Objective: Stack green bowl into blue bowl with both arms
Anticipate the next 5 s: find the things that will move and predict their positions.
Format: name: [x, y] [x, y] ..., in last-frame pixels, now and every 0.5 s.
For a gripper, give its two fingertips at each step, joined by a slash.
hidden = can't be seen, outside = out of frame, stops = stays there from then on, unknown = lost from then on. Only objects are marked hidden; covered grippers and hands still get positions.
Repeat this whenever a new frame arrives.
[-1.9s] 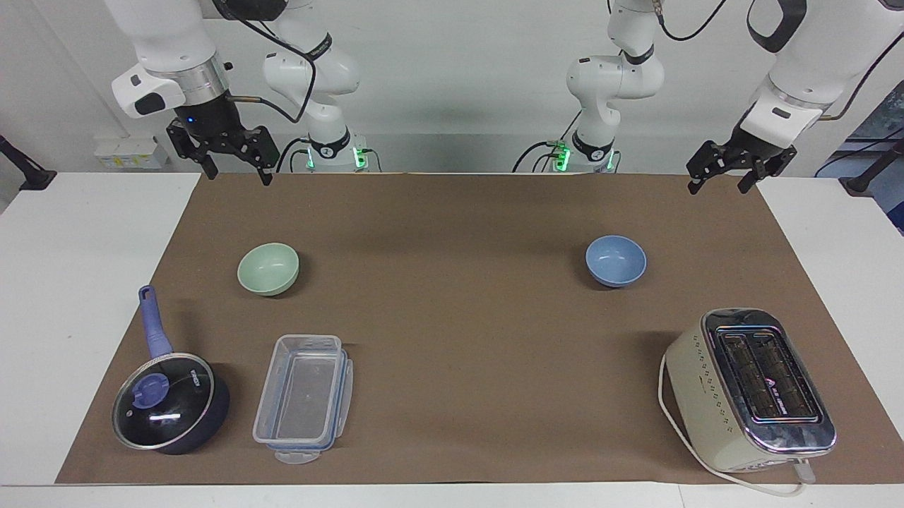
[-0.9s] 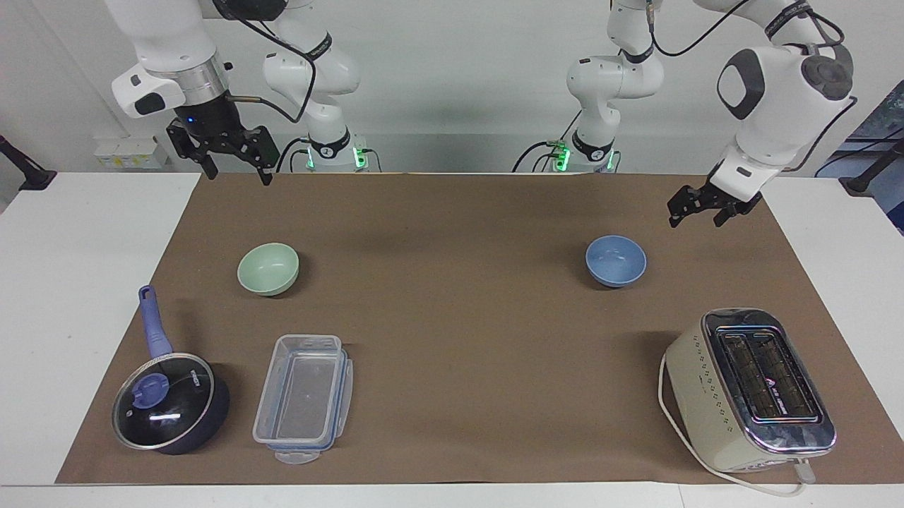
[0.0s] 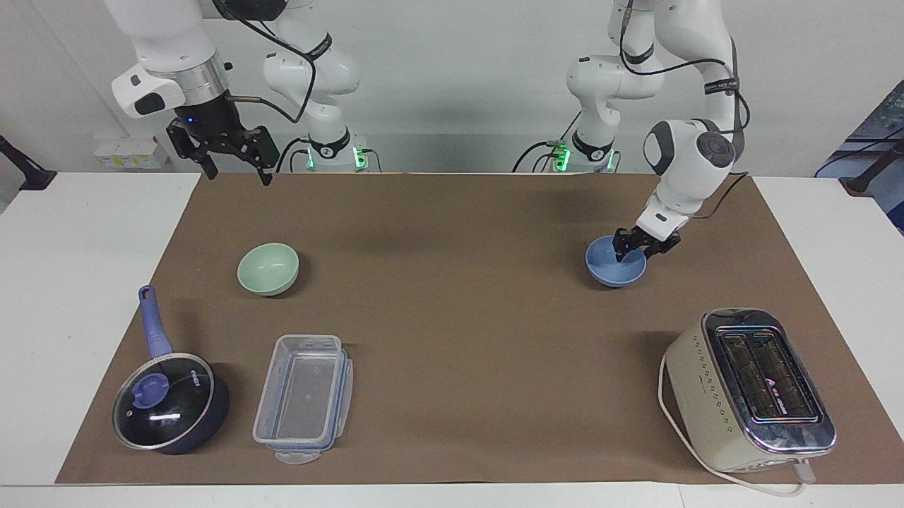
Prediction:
blue bowl: [616, 261] [612, 258] [569, 247] [524, 240] [484, 242] [465, 243] stops
green bowl: [268, 270] [268, 270] [268, 270] [268, 270] [268, 270] [268, 270] [268, 270] [268, 270] [268, 270] [271, 272] [293, 254]
robot's left gripper: [620, 260]/[644, 261] [636, 261]/[638, 261] [612, 254]/[613, 254] [542, 246]/[543, 247] [492, 247]/[494, 247] [486, 251]/[512, 253] [553, 262]/[591, 263] [647, 242]/[692, 245] [675, 210]/[724, 213] [684, 201]/[732, 203] [686, 201]/[735, 203]
robot's right gripper: [216, 175]/[266, 181] [215, 175]/[266, 181] [214, 175]/[265, 181] [210, 176]/[261, 182] [205, 191]/[255, 197] [201, 238]/[248, 241] [201, 266]/[241, 269] [224, 272]/[261, 274] [235, 274]/[257, 275] [245, 269]/[247, 269] [291, 243]/[294, 243]

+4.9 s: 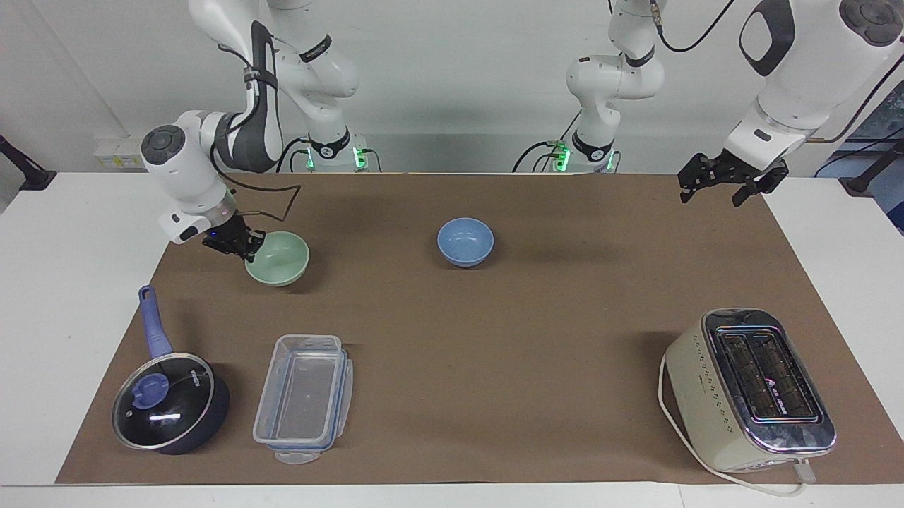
green bowl: [277, 258] [370, 231] [443, 215] [459, 226] [462, 229] [465, 230] stops
robot's right gripper: [280, 247]/[282, 247] [361, 232]/[363, 232] [414, 220]/[416, 220] [430, 233]/[432, 233] [434, 236]/[436, 235] [438, 235]/[440, 234] [438, 238]/[441, 237] [421, 244]/[445, 240] [355, 238]/[395, 235] [252, 218]/[298, 219] [216, 180]/[268, 185]

